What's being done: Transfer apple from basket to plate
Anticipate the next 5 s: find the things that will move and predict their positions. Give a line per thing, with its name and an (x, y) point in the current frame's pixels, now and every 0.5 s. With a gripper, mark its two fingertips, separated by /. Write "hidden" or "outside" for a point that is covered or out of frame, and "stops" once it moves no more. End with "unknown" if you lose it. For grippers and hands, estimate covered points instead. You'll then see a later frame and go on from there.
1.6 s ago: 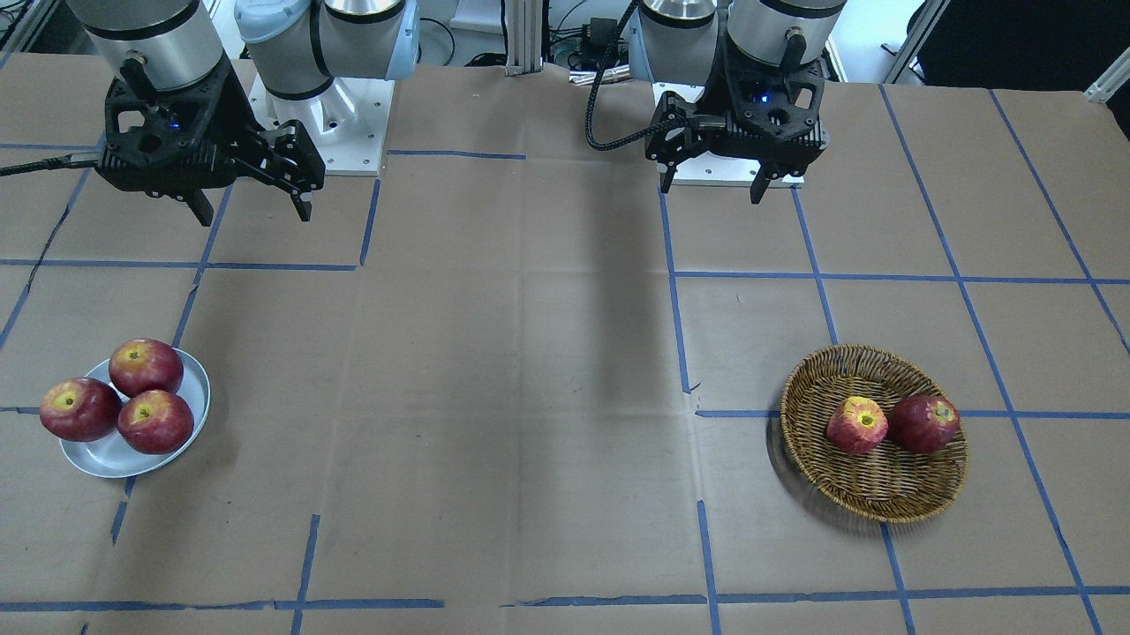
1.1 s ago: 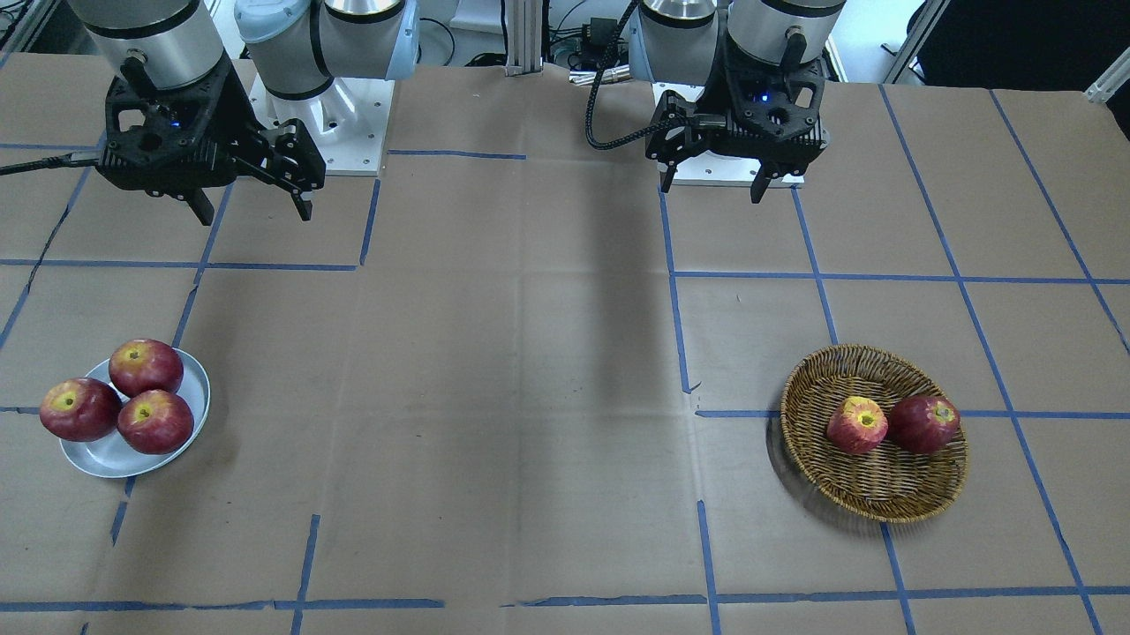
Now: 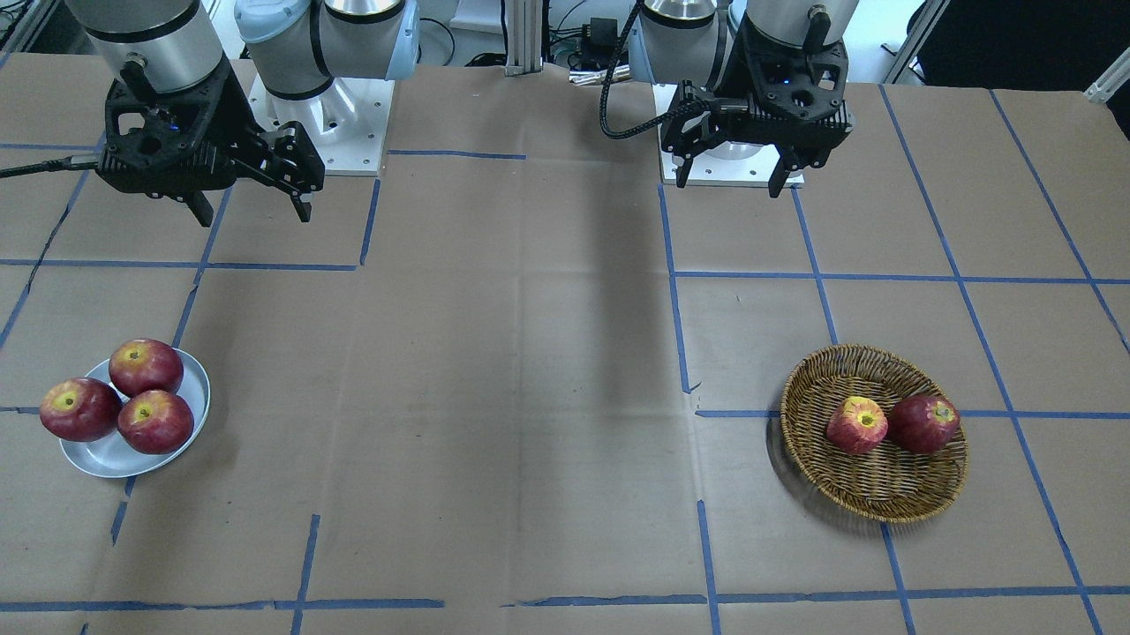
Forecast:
red-yellow apple: (856, 425) (856, 425) (856, 425) (856, 425) (856, 425) (856, 425) (856, 425) (856, 425) (845, 413) (717, 374) (565, 334)
robot's left gripper: (768, 192)/(684, 183) (782, 210)/(700, 204) (821, 292)/(742, 277) (876, 374)/(803, 356) (886, 423)/(819, 395) (891, 436)/(827, 407) (881, 438)/(822, 409) (874, 442)/(823, 418) (870, 431)/(832, 419) (737, 370)/(697, 366) (582, 337)/(546, 336)

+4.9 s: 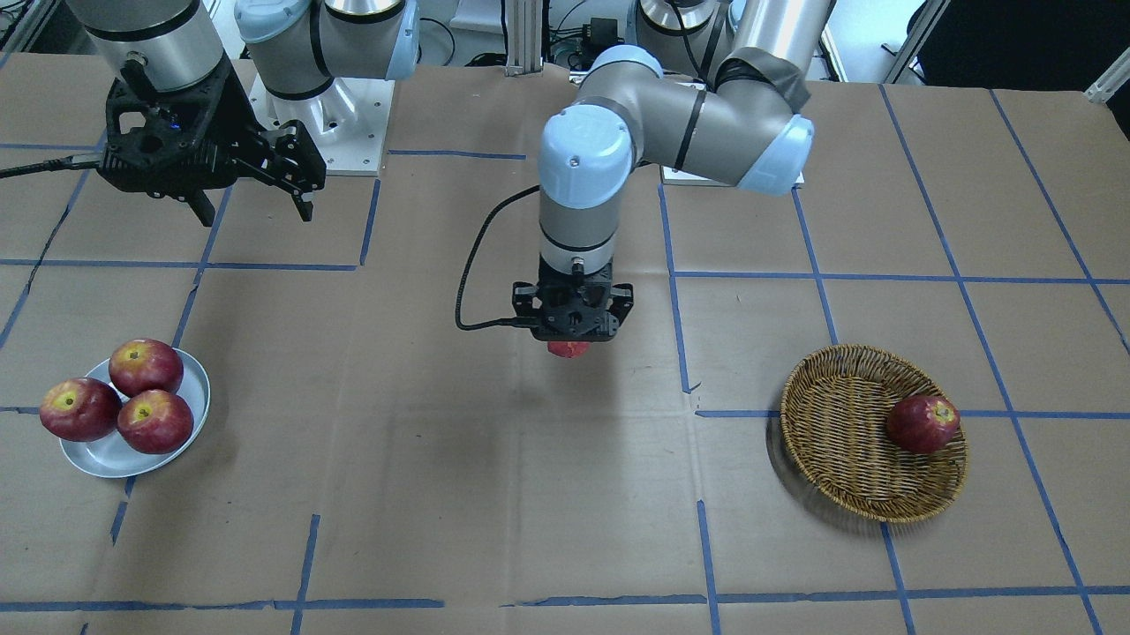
red-yellow apple: (569, 332) (535, 358) (506, 384) (514, 398) stops
robot's left gripper: (593, 337)/(556, 336) (536, 359)/(502, 359) (525, 389)/(490, 389) (531, 404)/(497, 402) (541, 401)/(492, 397) (547, 398)/(488, 394) (587, 352)/(517, 347) (731, 257)/(651, 251) (764, 198)/(681, 187) (750, 196)/(670, 180) (745, 189)/(668, 170)
robot's right gripper: (306, 217)/(217, 220) (307, 217)/(217, 221) (307, 217)/(217, 221) (306, 217)/(217, 221) (306, 217)/(217, 220) (306, 217)/(217, 221) (306, 217)/(217, 220) (304, 219)/(214, 222) (351, 245)/(262, 242) (491, 299)/(408, 290) (545, 349)/(471, 341)

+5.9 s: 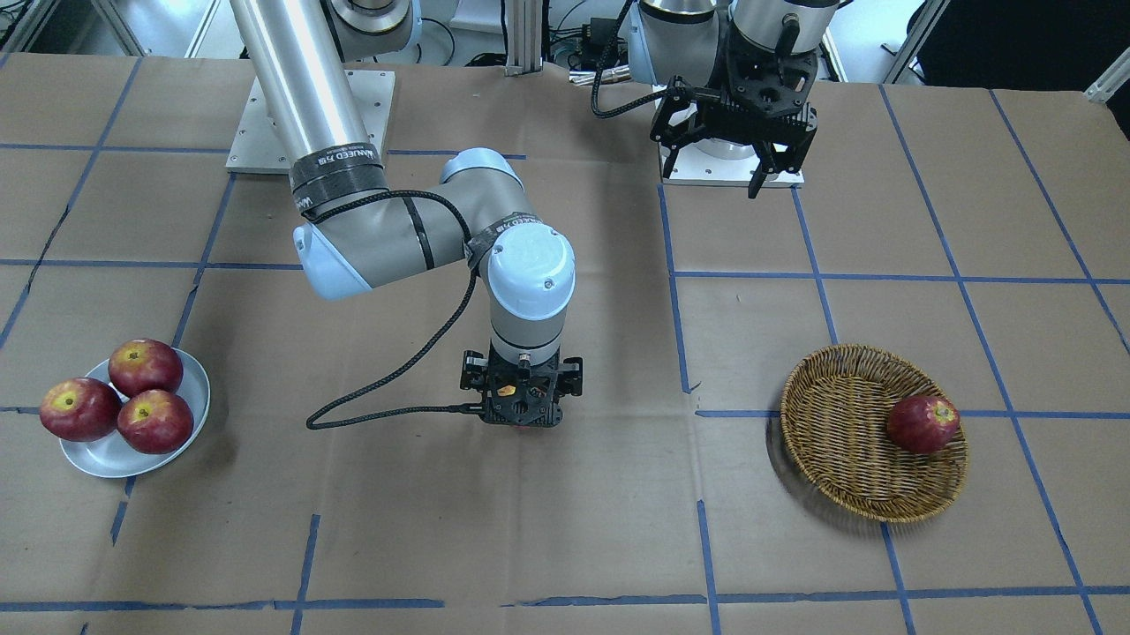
red-yellow apple: (519, 400) (519, 400) (493, 396) (422, 390) (270, 384) (117, 377) (87, 376) (91, 377) (97, 381) stops
robot's left gripper: (747, 194)/(670, 175) (775, 211)/(690, 194) (784, 218)/(698, 202) (781, 228)/(697, 213) (773, 236)/(691, 221) (771, 217)/(691, 202) stops
robot's right gripper: (549, 398)/(486, 393) (547, 396)/(489, 392) (532, 399)/(496, 396) (448, 382)/(406, 379) (258, 378)/(209, 378) (138, 368)/(89, 374) (108, 369)/(62, 376) (125, 368)/(81, 374) (127, 364)/(65, 373) (101, 348)/(12, 359) (165, 273)/(74, 281)

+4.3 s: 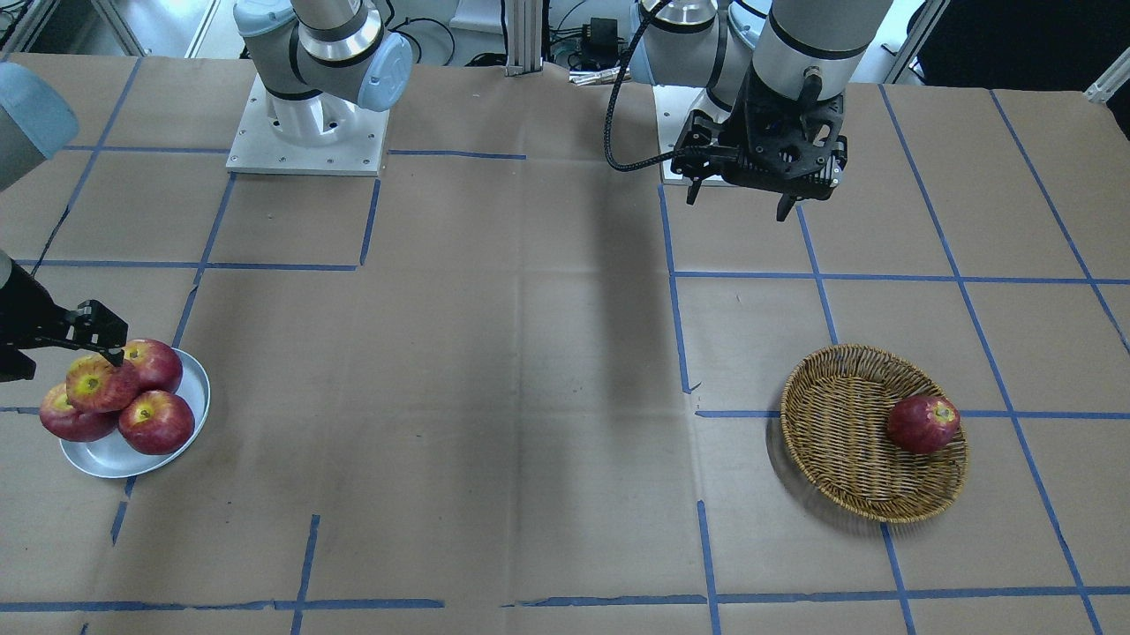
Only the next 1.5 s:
robot's right gripper: (116, 360)/(34, 371) (120, 313)/(29, 324) (229, 238)/(139, 241) (312, 207)/(223, 209)

